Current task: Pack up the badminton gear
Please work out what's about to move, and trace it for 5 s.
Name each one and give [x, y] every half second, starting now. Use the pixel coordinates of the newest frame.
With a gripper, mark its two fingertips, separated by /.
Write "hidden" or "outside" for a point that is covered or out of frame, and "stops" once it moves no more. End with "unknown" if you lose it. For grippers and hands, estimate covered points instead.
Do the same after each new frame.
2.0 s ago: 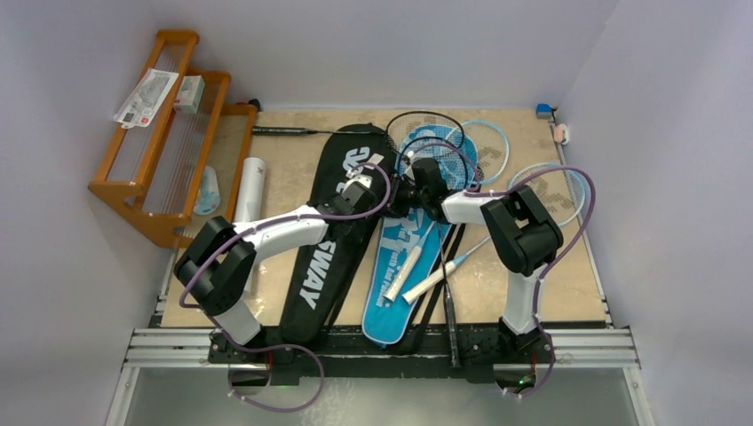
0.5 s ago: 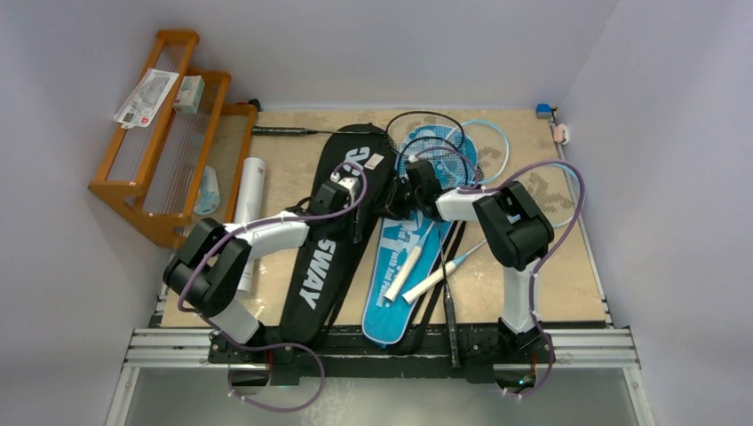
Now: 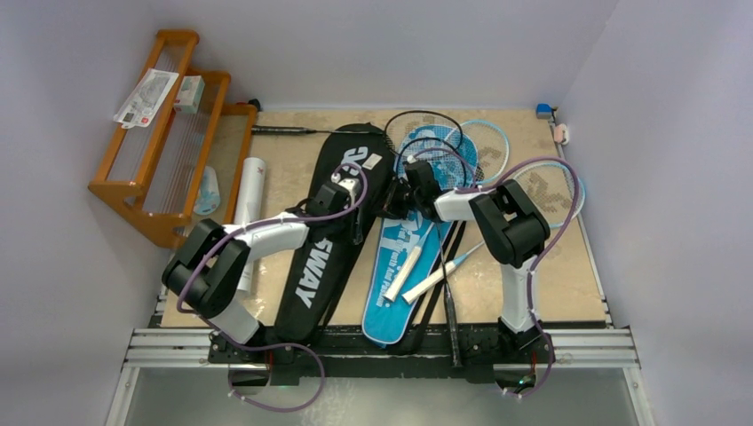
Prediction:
black Crossway racket bag: [334, 225] [332, 227] [333, 228] [333, 229] [335, 229] [345, 229] stops
black badminton racket: [440, 239] [440, 239] [440, 239] [440, 239] [440, 239] [441, 238] [442, 238] [444, 238] [438, 271] [424, 283] [396, 269]
left gripper: [358, 244]/[364, 225] [364, 232]/[372, 219] [367, 229]/[375, 217] [370, 228]/[378, 217] [367, 226]/[375, 216] stops
right gripper: [378, 214]/[381, 209] [379, 210]/[382, 205] [381, 211]/[384, 207] [383, 214]/[387, 207] [386, 210]/[392, 200] [412, 218]/[421, 196] [433, 233]/[442, 216] [440, 244]/[447, 243] [436, 274]/[444, 273] [421, 284]/[429, 283] [394, 268]/[401, 266]

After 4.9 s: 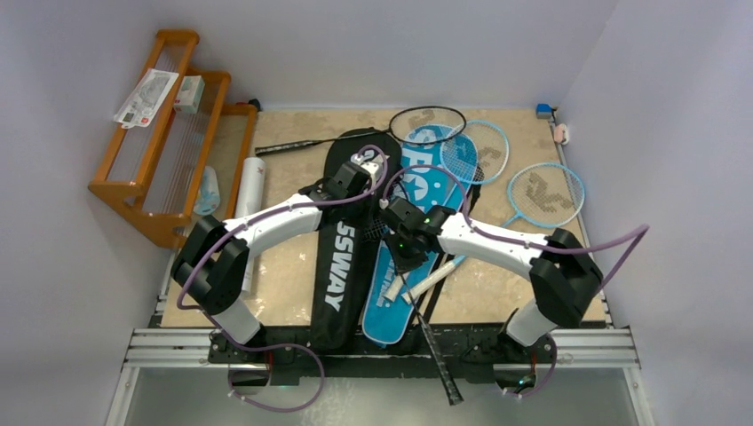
black Crossway racket bag: [351, 231] [351, 235] [353, 238] [354, 235] [351, 235] [349, 235] [339, 229] [328, 221] [337, 190] [357, 153] [369, 183]
black badminton racket: [398, 273] [387, 246] [381, 233] [380, 231] [374, 232] [367, 233] [357, 225] [345, 214] [350, 191] [369, 164] [387, 187]
left gripper: [368, 222]/[372, 218] [369, 229]/[373, 225] [372, 231]/[376, 227] [372, 228]/[376, 225] [369, 228]/[373, 224] [366, 227]/[370, 224] [358, 226]/[362, 222] [349, 224]/[353, 219] [357, 209]/[360, 204] [374, 192]/[377, 187] [389, 216]/[392, 211]
right gripper: [395, 272]/[402, 269] [384, 243]/[391, 241] [380, 225]/[387, 218] [384, 221]/[391, 193] [381, 244]/[387, 217] [373, 268]/[378, 249] [362, 267]/[368, 254] [351, 261]/[357, 254] [349, 251]/[356, 245] [360, 241]/[367, 235] [382, 251]/[389, 245]

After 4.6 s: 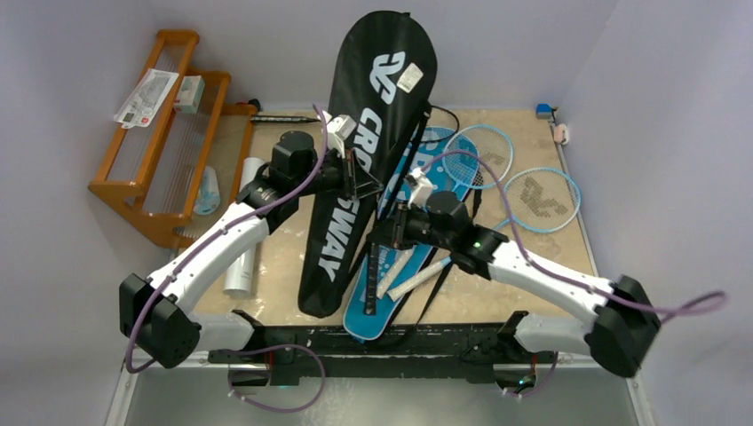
black Crossway racket bag: [365, 148] [369, 191] [372, 223] [368, 222] [365, 221] [361, 220] [362, 216] [379, 216] [385, 225] stops
black badminton racket: [378, 160] [389, 194] [396, 219] [391, 218] [385, 217] [384, 216] [385, 214] [393, 209] [402, 216] [408, 227] [406, 221]
left gripper: [380, 191]/[382, 186] [391, 222]/[394, 217] [399, 247]/[403, 242] [393, 256]/[399, 249] [388, 266]/[396, 257] [382, 267]/[392, 259] [382, 259]/[390, 253] [393, 251]/[397, 247] [404, 253]/[407, 249] [399, 268]/[402, 264] [390, 271]/[393, 267]
right gripper: [368, 240]/[375, 234] [386, 254]/[393, 248] [398, 263]/[405, 257] [396, 262]/[403, 257] [394, 262]/[401, 256] [392, 261]/[399, 255] [391, 258]/[398, 253] [401, 250]/[408, 244] [413, 248]/[420, 241] [413, 259]/[421, 248] [424, 262]/[431, 230]

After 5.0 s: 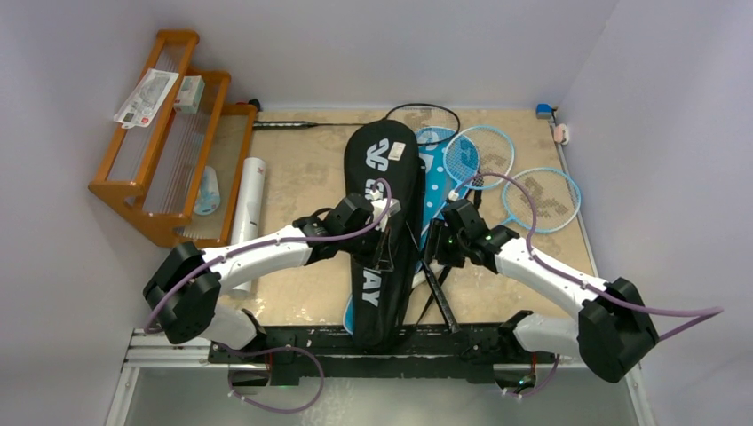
black Crossway racket bag: [384, 228] [382, 227] [381, 226] [381, 225] [381, 225] [381, 223] [384, 216] [393, 208] [398, 207] [396, 209] [403, 203]
black badminton racket: [406, 221] [403, 222] [399, 222] [399, 222] [399, 222] [396, 219] [396, 214] [402, 207] [407, 204] stops
left gripper: [389, 271]/[393, 267] [387, 271]/[391, 267] [385, 271]/[388, 267] [386, 270]/[389, 266] [387, 268]/[391, 265] [390, 266]/[394, 263] [400, 262]/[404, 258] [409, 258]/[412, 255] [413, 257]/[417, 253] [415, 253]/[419, 250] [424, 250]/[428, 246]
right gripper: [425, 262]/[432, 229] [422, 273]/[431, 240] [420, 283]/[430, 251] [419, 297]/[427, 265] [418, 312]/[425, 280] [412, 301]/[419, 292] [410, 295]/[417, 286] [411, 291]/[418, 283] [416, 287]/[423, 279] [425, 283]/[431, 269] [426, 289]/[430, 260]

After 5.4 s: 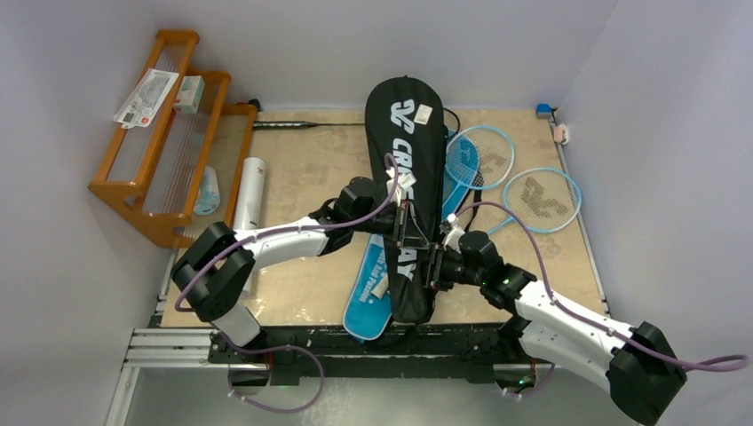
black Crossway racket bag: [407, 188] [394, 197] [382, 205] [380, 206] stops
left gripper: [426, 247]/[429, 244] [392, 243]/[397, 238] [360, 239]/[367, 233] [359, 201]/[368, 189] [356, 168]/[367, 152] [349, 156]/[362, 137] [343, 147]/[358, 127] [345, 141]/[358, 123] [347, 126]/[358, 110] [338, 128]/[345, 117] [352, 141]/[361, 133]
right gripper: [426, 286]/[431, 258] [417, 262]/[429, 231] [411, 234]/[431, 200] [417, 218]/[438, 185] [422, 206]/[443, 174] [421, 210]/[442, 176] [420, 212]/[441, 178] stops

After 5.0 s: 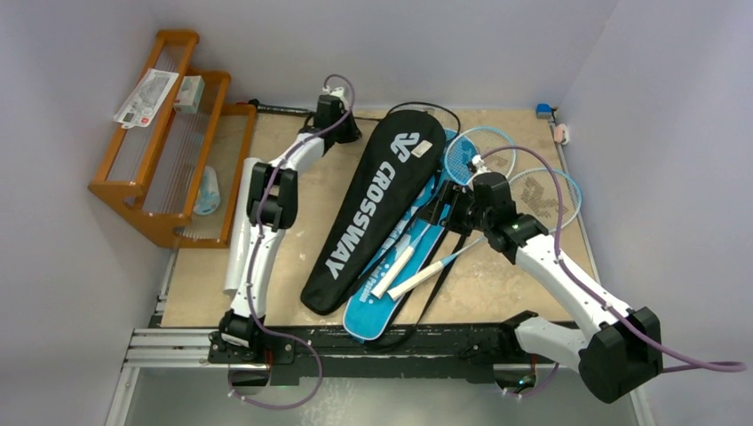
blue racket with white grip: [442, 208] [442, 208] [442, 208] [442, 208] [474, 210] [524, 202] [547, 213] [553, 218] stops
left gripper: [352, 141]/[361, 133] [362, 138]/[372, 129] [359, 174]/[364, 154] [351, 229]/[350, 193] [346, 242]/[344, 202] [347, 243]/[347, 202] stops
right gripper: [418, 215]/[440, 182] [427, 204]/[446, 170] [449, 145]/[466, 125] [460, 120]/[474, 127] [461, 116]/[470, 122] [456, 117]/[464, 122] [469, 128]/[479, 134] [476, 131]/[487, 140] [461, 116]/[475, 122] [451, 123]/[465, 131] [453, 126]/[465, 134]

